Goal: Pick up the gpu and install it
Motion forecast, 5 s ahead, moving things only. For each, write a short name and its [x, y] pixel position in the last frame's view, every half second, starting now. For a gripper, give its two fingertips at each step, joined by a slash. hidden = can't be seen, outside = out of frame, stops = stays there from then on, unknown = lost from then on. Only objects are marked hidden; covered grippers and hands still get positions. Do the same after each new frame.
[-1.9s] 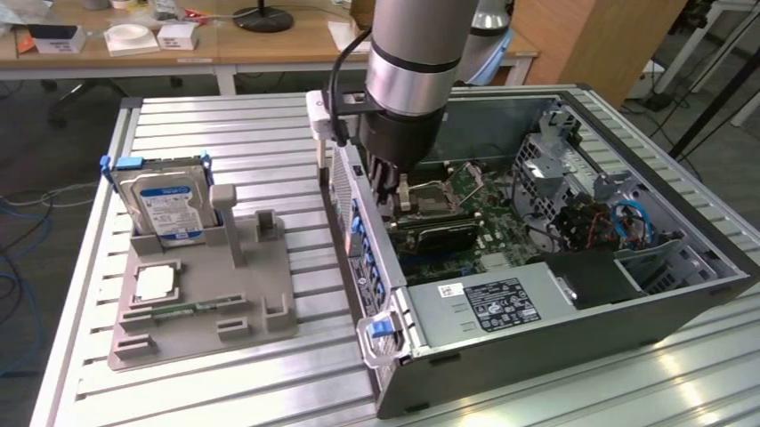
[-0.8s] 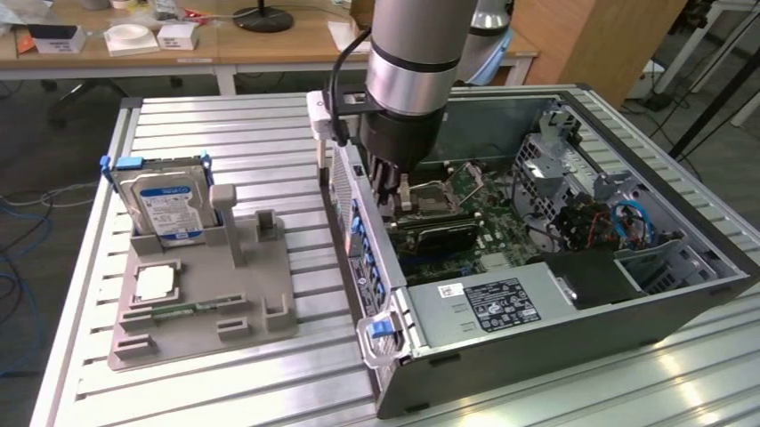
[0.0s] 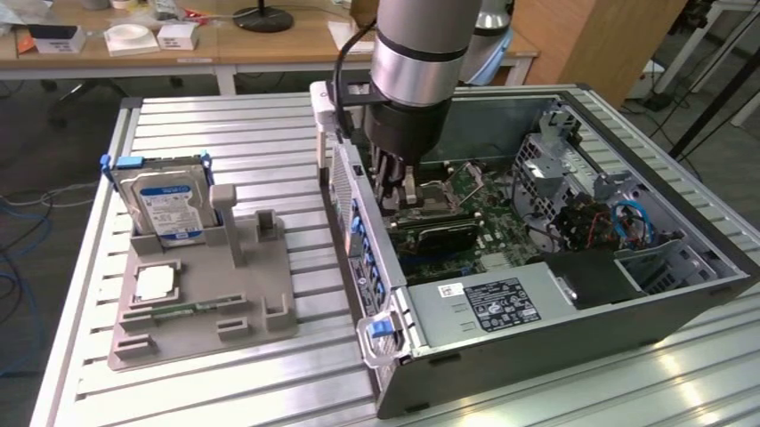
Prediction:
gripper: [385, 213]/[385, 213] [384, 214]/[384, 214] [384, 216]/[384, 216] [384, 218]/[384, 218] [384, 219]/[384, 219] [384, 221]/[384, 221] [383, 222]/[383, 222] [383, 223]/[383, 224] [387, 222]/[387, 222] [402, 218]/[402, 218] [417, 216]/[418, 216]

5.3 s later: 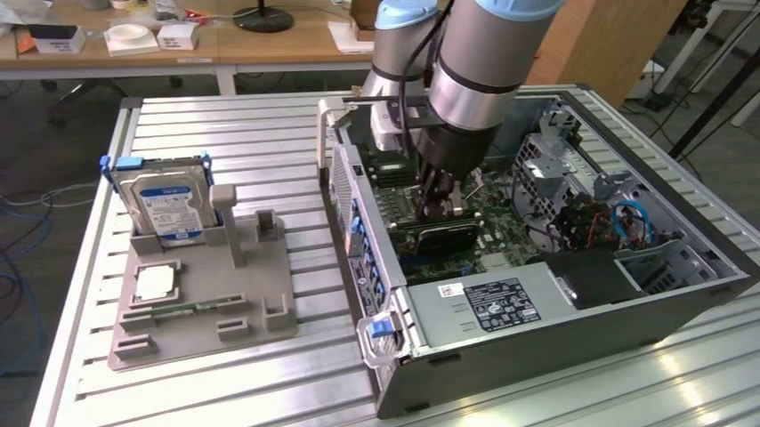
gripper: [423, 218]/[423, 218] [427, 223]/[427, 223] [431, 224]/[431, 224] [432, 225]/[432, 226] [432, 226]/[432, 227] [432, 230]/[432, 230] [432, 231]/[432, 231] [432, 233]/[432, 233] [432, 231]/[432, 232] [432, 227]/[432, 228] [422, 228]/[422, 229]

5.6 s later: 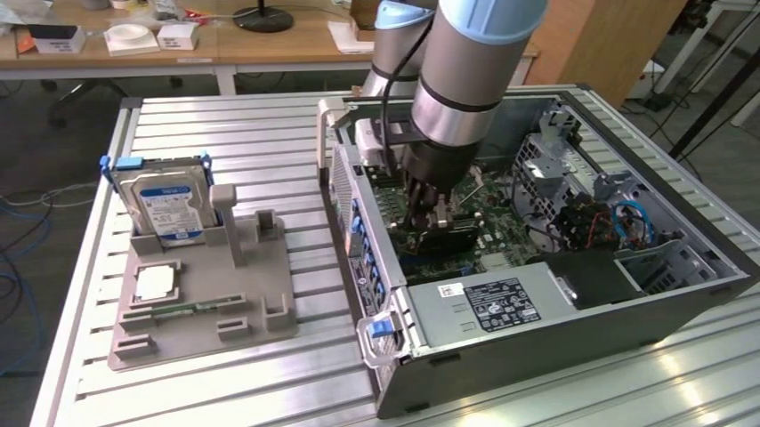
gripper: [412, 228]/[412, 229] [408, 221]/[408, 221] [403, 217]/[403, 218] [394, 217]/[394, 218] [382, 218]/[382, 219] stops

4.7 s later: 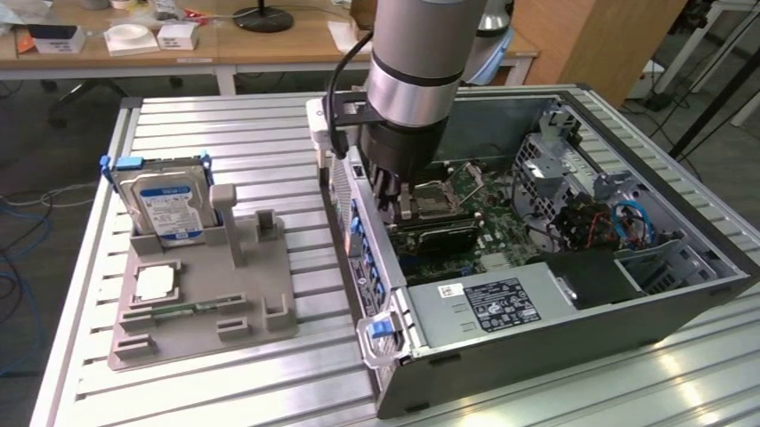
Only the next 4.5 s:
gripper: [383, 224]/[383, 224] [387, 220]/[387, 220] [396, 217]/[396, 217] [410, 214]/[410, 214] [426, 210]/[426, 211] [442, 207]/[442, 207] [457, 203]/[457, 204] [471, 199]/[471, 200] [479, 190]/[479, 191] [479, 190]/[479, 190]

